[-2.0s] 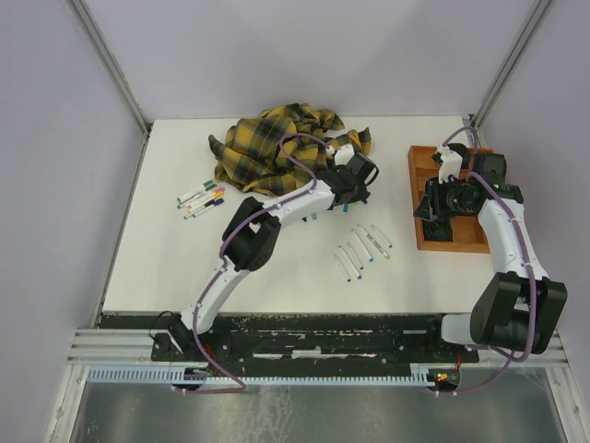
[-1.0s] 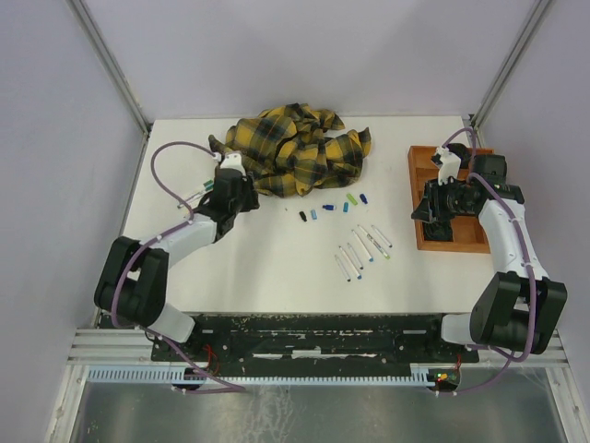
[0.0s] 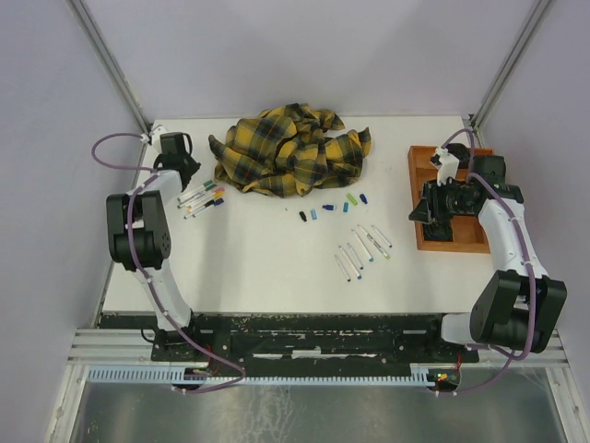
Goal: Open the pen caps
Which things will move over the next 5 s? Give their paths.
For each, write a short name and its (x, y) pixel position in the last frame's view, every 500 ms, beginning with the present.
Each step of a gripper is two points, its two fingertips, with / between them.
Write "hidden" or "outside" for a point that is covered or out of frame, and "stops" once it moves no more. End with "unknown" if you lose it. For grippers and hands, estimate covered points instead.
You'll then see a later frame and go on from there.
white pen body for green cap: (195, 194) (196, 198) (197, 202) (216, 209) (236, 210) (244, 210) stops
green pen cap: (208, 185) (207, 187) (207, 189) (218, 194) (233, 195) (236, 197) (236, 197) hidden hidden hidden hidden
white pen body for blue cap: (207, 209) (211, 212) (215, 215) (238, 219) (262, 218) (276, 214) stops
dark blue pen cap: (218, 202) (221, 203) (223, 205) (240, 207) (259, 207) (267, 204) stops
white pen with teal cap: (194, 191) (194, 196) (195, 200) (212, 207) (231, 209) (240, 209) stops
white pen with green cap: (197, 196) (199, 199) (201, 203) (220, 209) (239, 210) (247, 209) stops
white pen with pink cap: (206, 197) (208, 199) (210, 202) (228, 205) (245, 207) (253, 206) stops
white pen with yellow cap: (206, 201) (209, 204) (212, 208) (232, 211) (251, 212) (261, 209) stops
white pen with black cap: (199, 209) (203, 214) (207, 218) (234, 224) (259, 224) (277, 221) stops
robot's left gripper: (187, 168)/(191, 166) (190, 183)/(190, 183) (191, 198)/(191, 198) (209, 206)/(209, 206) (229, 209)/(229, 209) (224, 224)/(227, 222) (225, 215)/(236, 208) (225, 211)/(236, 206) (228, 213)/(237, 210) (230, 216)/(237, 213) (229, 219)/(233, 217)

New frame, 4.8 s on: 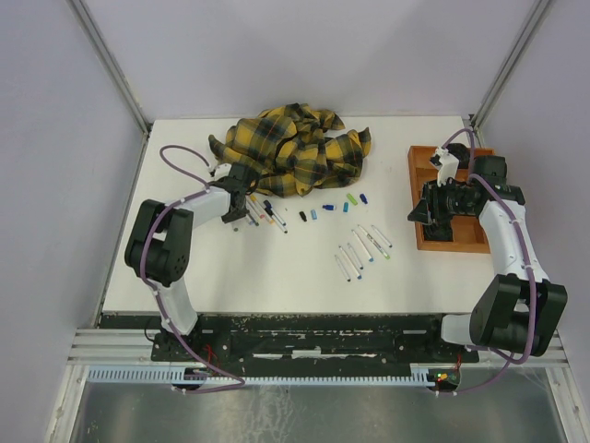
white pen body for green cap: (244, 210) (244, 210) (246, 211) (275, 213) (304, 220) (328, 223) (337, 223) (342, 224) stops
green pen cap: hidden hidden (237, 197) (272, 191) (301, 197) (325, 201) (335, 201) (340, 201) stops
robot's left gripper: (230, 219)/(233, 217) (230, 219)/(230, 219) (234, 226)/(234, 226) (275, 217)/(275, 217) (309, 228)/(309, 228) (330, 228)/(330, 228) (342, 227)/(342, 227) (344, 227)/(344, 227) (341, 227)/(346, 232) (344, 239)/(350, 246) (351, 243)/(351, 243)
robot's right gripper: (409, 217)/(417, 214) (409, 217)/(416, 214) (399, 216)/(405, 211) (358, 225)/(363, 208) (346, 221)/(348, 206) (339, 222)/(340, 211) (335, 223)/(336, 217) (335, 220)/(335, 219) (335, 222)/(335, 220) (335, 225)/(335, 223) (335, 228)/(335, 224)

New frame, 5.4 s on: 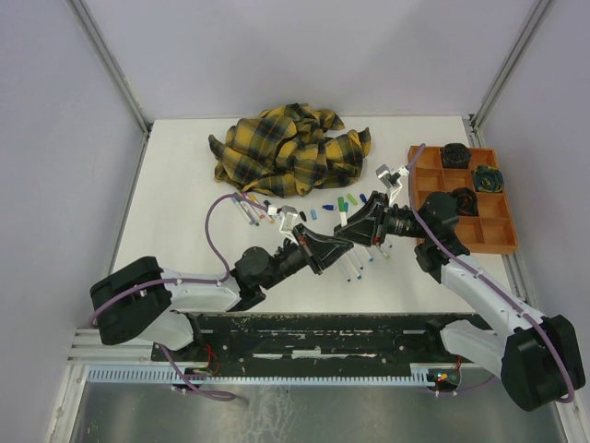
white pen body for green cap: (345, 226) (345, 227) (346, 231) (347, 236) (348, 239) (344, 242) (333, 250) (325, 259) (326, 267) stops
green pen cap: (341, 203) (342, 204) (340, 211) (338, 217) (337, 219) (337, 221) hidden hidden hidden hidden hidden
robot's left gripper: (352, 242)/(352, 242) (353, 243)/(353, 243) (327, 232)/(334, 242) (329, 215)/(337, 227) (343, 215)/(347, 221) (346, 219)/(346, 219) (306, 165)/(306, 165) (262, 160)/(262, 160) (268, 214)/(268, 214) (274, 226)/(274, 226) (274, 229)/(274, 229)
robot's right gripper: (334, 232)/(334, 228) (334, 230)/(334, 229) (335, 234)/(335, 232) (337, 243)/(337, 241) (337, 245)/(337, 243) (336, 246)/(336, 244) (326, 245)/(326, 243) (320, 265)/(321, 264) (323, 273)/(324, 271) (328, 272)/(330, 271) (332, 269)/(333, 267)

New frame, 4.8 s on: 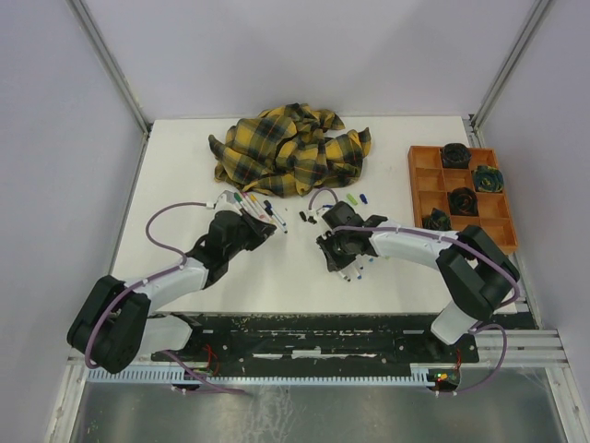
robot's left gripper: (273, 227)/(273, 227) (273, 229)/(273, 229) (273, 230)/(273, 230) (277, 231)/(277, 231) (282, 231)/(282, 231) (296, 215)/(296, 215) (297, 214)/(297, 214) (293, 220)/(296, 218) (291, 219)/(297, 217) (282, 219)/(287, 217) (281, 217)/(282, 216)
robot's right gripper: (331, 268)/(333, 266) (331, 268)/(334, 266) (330, 268)/(334, 265) (328, 268)/(336, 262) (330, 245)/(339, 237) (346, 229)/(355, 220) stops

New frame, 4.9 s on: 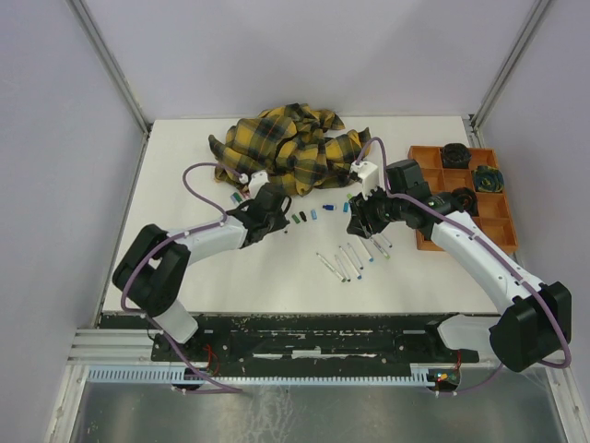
white pen body for blue cap: hidden (276, 214) (276, 214) (276, 214) (275, 214) (275, 214) (287, 219) (312, 215) (327, 220) (332, 221) (332, 226)
dark blue pen cap: hidden hidden hidden hidden hidden hidden (289, 204) (310, 197) (325, 201) (330, 203) (329, 208)
robot's left gripper: (280, 219)/(281, 218) (278, 211)/(279, 211) (276, 214)/(277, 214) (276, 216)/(278, 215) (274, 216)/(275, 216) (274, 216)/(274, 216) (285, 221)/(285, 221) (314, 216)/(314, 216) (328, 220)/(328, 220) (334, 222)/(334, 222) (320, 213)/(333, 224)
robot's right gripper: (348, 229)/(357, 220) (348, 229)/(357, 220) (348, 229)/(357, 220) (349, 229)/(358, 220) (348, 229)/(358, 220) (348, 229)/(357, 220) (342, 239)/(349, 229) (330, 252)/(333, 236) (326, 241)/(328, 227) (327, 237)/(327, 233) (327, 240)/(327, 240)

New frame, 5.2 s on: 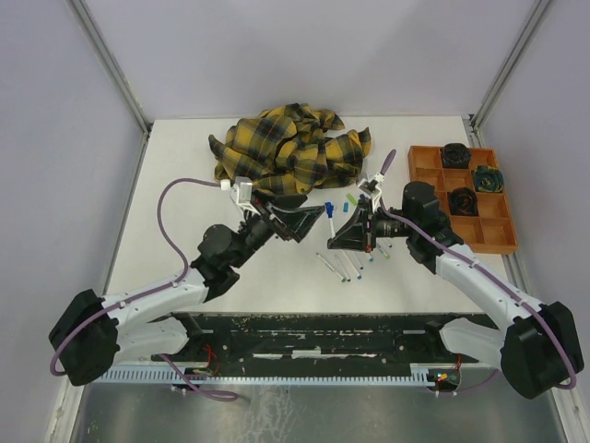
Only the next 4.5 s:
white pen body for blue cap: (332, 228) (333, 232) (333, 232) (334, 232) (332, 234) (330, 243) (324, 262) (320, 272) stops
dark blue pen cap: (329, 209) (330, 214) (330, 214) (330, 214) hidden hidden hidden hidden (256, 246) (256, 246)
robot's left gripper: (308, 196)/(323, 207) (326, 202)/(334, 208) (337, 210)/(337, 210) (334, 212)/(334, 212) (333, 206)/(333, 206) (281, 115)/(281, 115) (274, 190)/(274, 190) (259, 237)/(259, 237) stops
robot's right gripper: (328, 242)/(328, 242) (329, 245)/(329, 245) (330, 246)/(330, 246) (325, 239)/(326, 233) (325, 232)/(325, 232) (320, 248)/(320, 248) (315, 266)/(315, 266) (314, 275)/(314, 275) (321, 270)/(321, 269) (318, 271)/(323, 267)

